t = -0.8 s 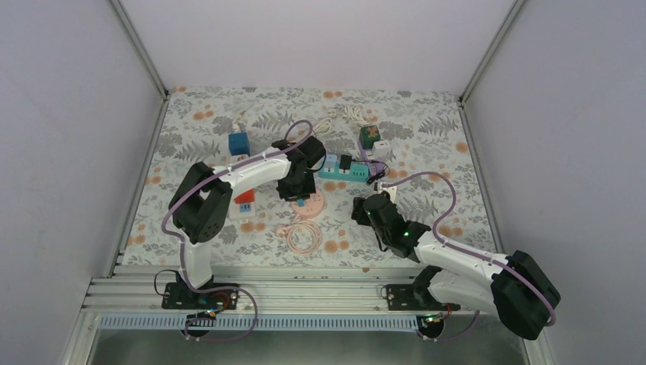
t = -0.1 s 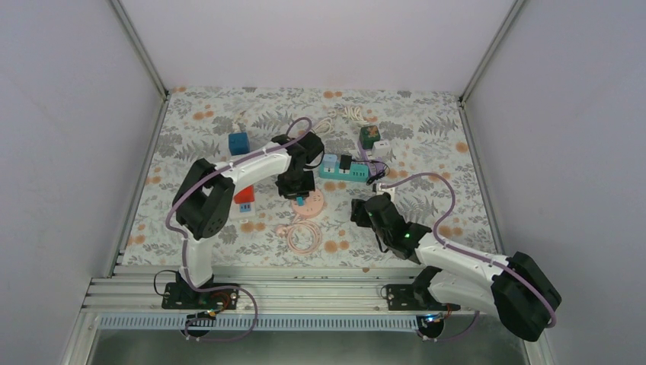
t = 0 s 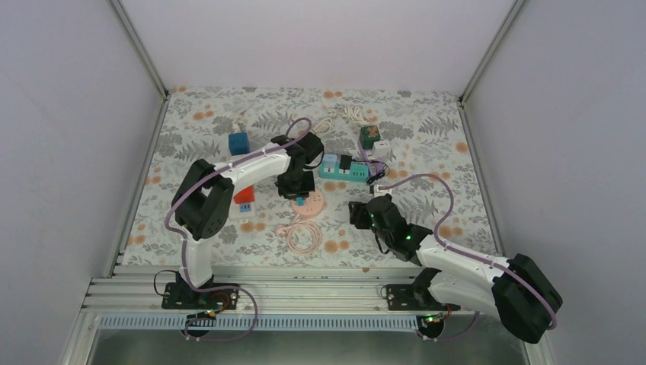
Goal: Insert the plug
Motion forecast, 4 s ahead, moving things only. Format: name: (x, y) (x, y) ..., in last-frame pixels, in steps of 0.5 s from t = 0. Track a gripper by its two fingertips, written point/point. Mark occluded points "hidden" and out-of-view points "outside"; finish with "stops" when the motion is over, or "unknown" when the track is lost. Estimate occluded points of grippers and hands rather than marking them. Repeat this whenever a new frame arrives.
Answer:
small blue plug: (300, 195) (295, 188) (291, 184) stops
round pink socket: (308, 203) (303, 197) (300, 193) (297, 192) stops
coiled pink cable: (302, 237) (289, 228) (280, 222) stops
robot's left gripper: (297, 201)/(302, 200) (293, 190)/(298, 191) (289, 185)/(294, 186) (289, 187)/(293, 188) (288, 188)/(293, 189) (281, 179)/(301, 183) (257, 156)/(288, 158) (182, 154)/(219, 152) (126, 176)/(167, 168)
robot's right gripper: (350, 203)/(369, 204) (333, 210)/(345, 208) (332, 209)/(344, 207) (333, 208)/(346, 206) (334, 207)/(347, 205) (334, 207)/(348, 205) (339, 196)/(361, 195) (385, 158)/(418, 167) (429, 162)/(464, 176)

